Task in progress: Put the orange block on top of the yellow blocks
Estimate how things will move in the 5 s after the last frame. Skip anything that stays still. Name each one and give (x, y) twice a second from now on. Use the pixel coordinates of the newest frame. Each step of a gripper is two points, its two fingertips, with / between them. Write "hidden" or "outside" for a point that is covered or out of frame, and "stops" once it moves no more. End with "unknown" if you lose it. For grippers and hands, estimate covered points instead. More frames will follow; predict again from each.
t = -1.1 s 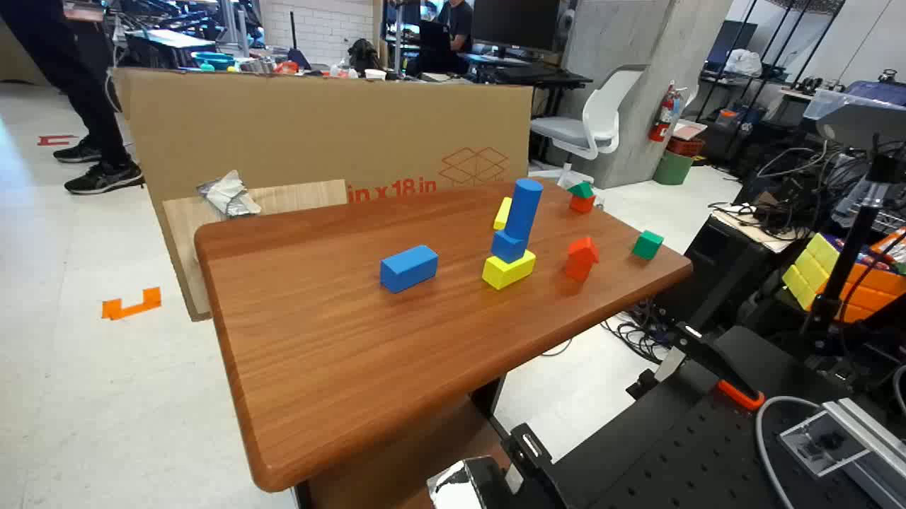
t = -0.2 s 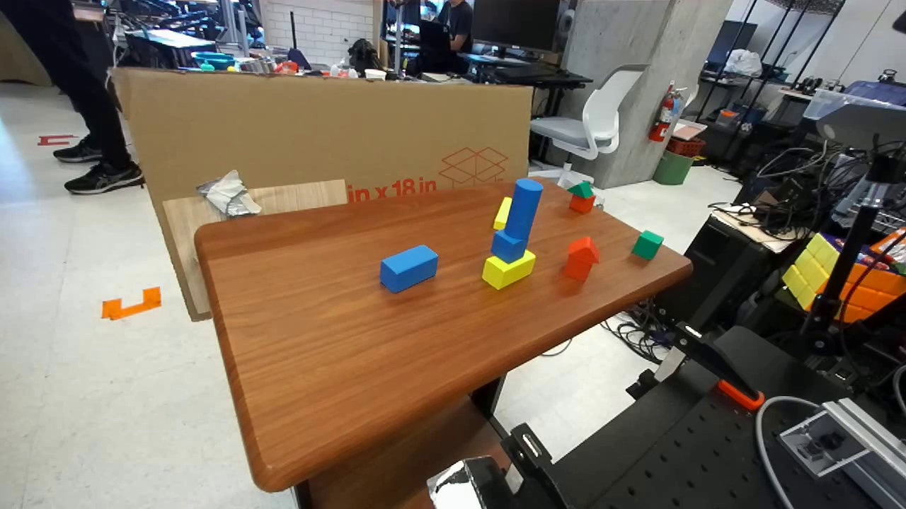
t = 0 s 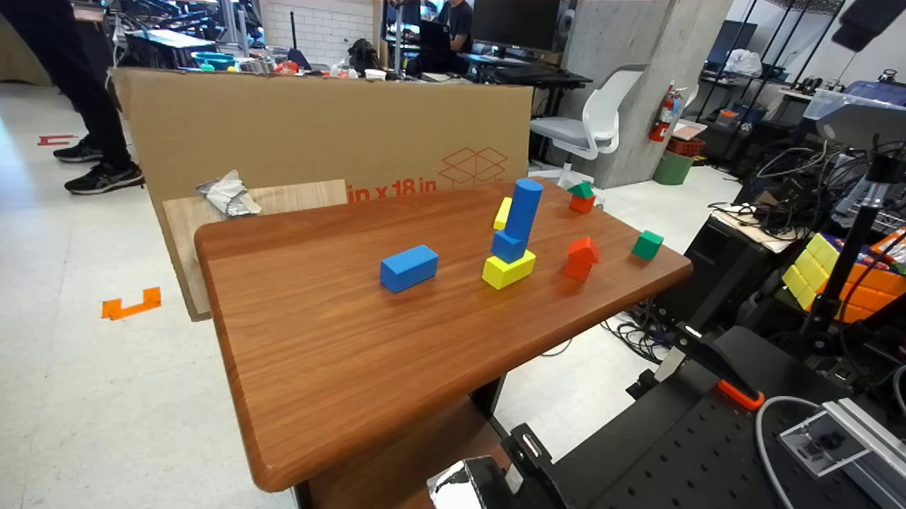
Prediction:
orange triangular block: (583, 249) (583, 249) (583, 249) (583, 249) (583, 249) (583, 249) (583, 249) (583, 248) (582, 245) (573, 202) (556, 171)
gripper: (849, 44)/(861, 30) (739, 108)/(741, 130) (669, 162)/(673, 191) (633, 189)/(639, 221) (618, 211)/(623, 242) (602, 222)/(607, 253) (593, 223)/(597, 254) (586, 239)/(588, 256) (586, 241)/(587, 253) (583, 194)/(581, 203) (561, 169)/(557, 177)

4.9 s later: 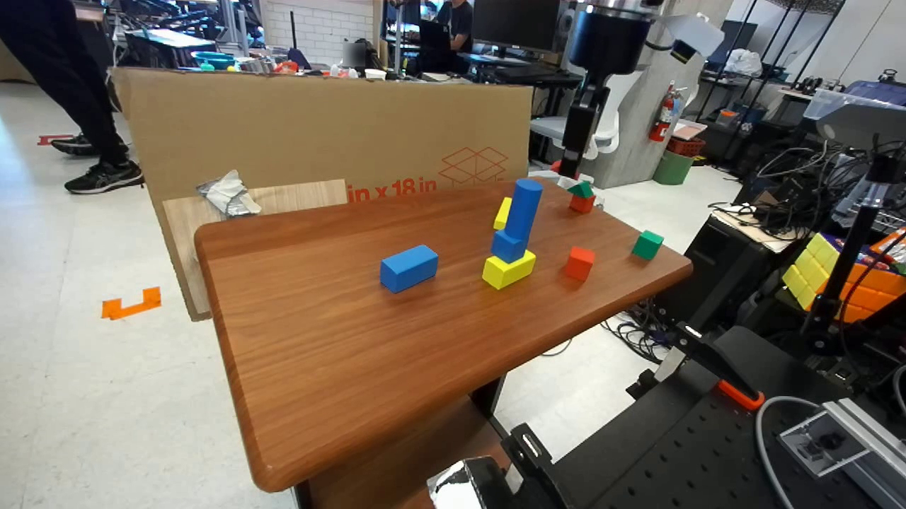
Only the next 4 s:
orange triangular block: (565, 167) (531, 183) (512, 197) (509, 206) stops
gripper: (570, 168)/(566, 176) (533, 183)/(528, 191) (513, 196)/(507, 205) (513, 208)/(507, 216) (520, 209)/(514, 217) (514, 207)/(508, 214) (514, 205)/(503, 217) (535, 164)/(510, 177) (563, 138)/(533, 143)

